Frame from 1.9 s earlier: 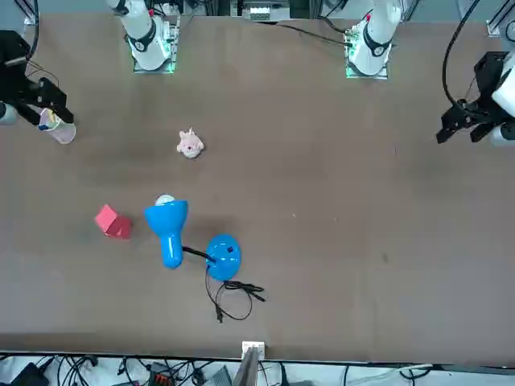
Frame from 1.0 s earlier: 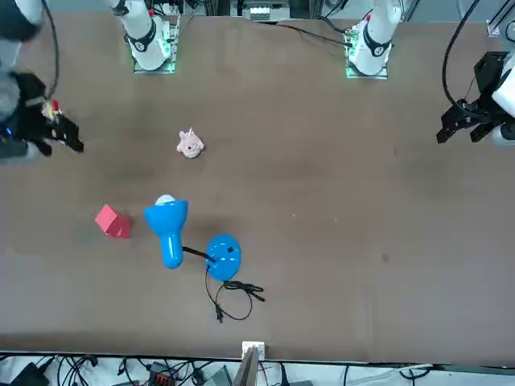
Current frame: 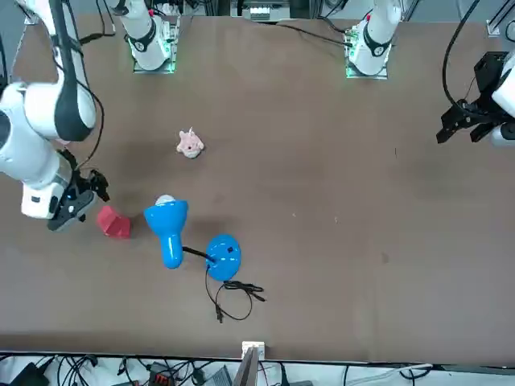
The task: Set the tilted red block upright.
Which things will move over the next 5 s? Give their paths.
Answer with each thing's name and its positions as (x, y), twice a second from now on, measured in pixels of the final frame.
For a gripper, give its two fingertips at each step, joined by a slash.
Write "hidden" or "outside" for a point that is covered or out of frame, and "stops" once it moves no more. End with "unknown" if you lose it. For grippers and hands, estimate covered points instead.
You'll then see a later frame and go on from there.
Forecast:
left gripper: (107, 199)/(83, 220) (109, 202)/(87, 225) (111, 204)/(91, 228) (114, 206)/(95, 230) stops

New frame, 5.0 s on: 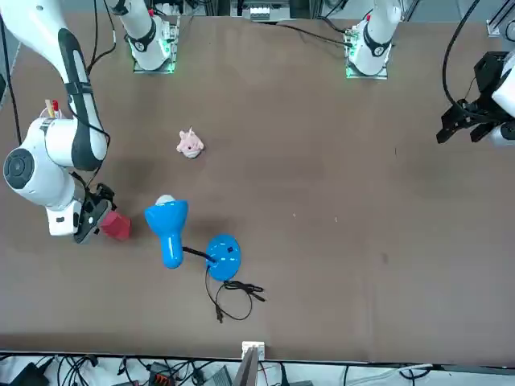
red block: (106, 219) (109, 221) (109, 223) (102, 225) (98, 227) (99, 224) (103, 221) stops
left gripper: (115, 207)/(97, 232) (117, 209)/(99, 233) (117, 212)/(100, 234) (111, 215)/(92, 234) (108, 218)/(87, 232) (110, 219)/(86, 225) (116, 221)/(89, 221) stops

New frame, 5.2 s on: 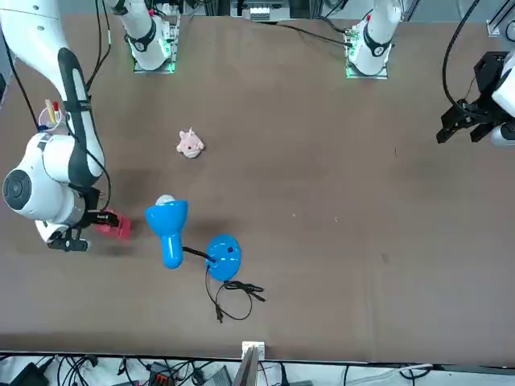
left gripper: (117, 224)/(92, 222) (118, 224)/(93, 222) (118, 224)/(93, 222) (119, 224)/(93, 222) (119, 224)/(93, 222) (120, 224)/(93, 222) (121, 224)/(94, 222) (120, 225)/(93, 224) (117, 228)/(90, 227) (109, 229)/(82, 228) (94, 215)/(65, 216)

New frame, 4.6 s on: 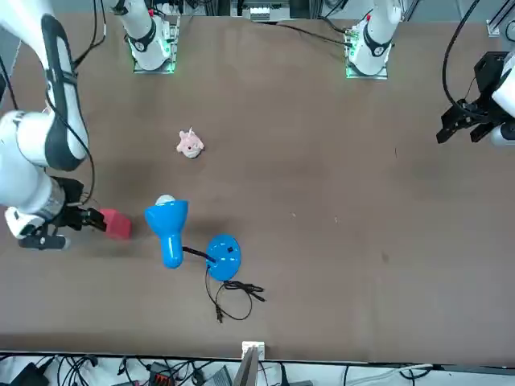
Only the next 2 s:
left gripper: (105, 229)/(78, 228) (90, 211)/(61, 212) (72, 176)/(40, 180) (67, 149)/(33, 152) (64, 135)/(29, 138)

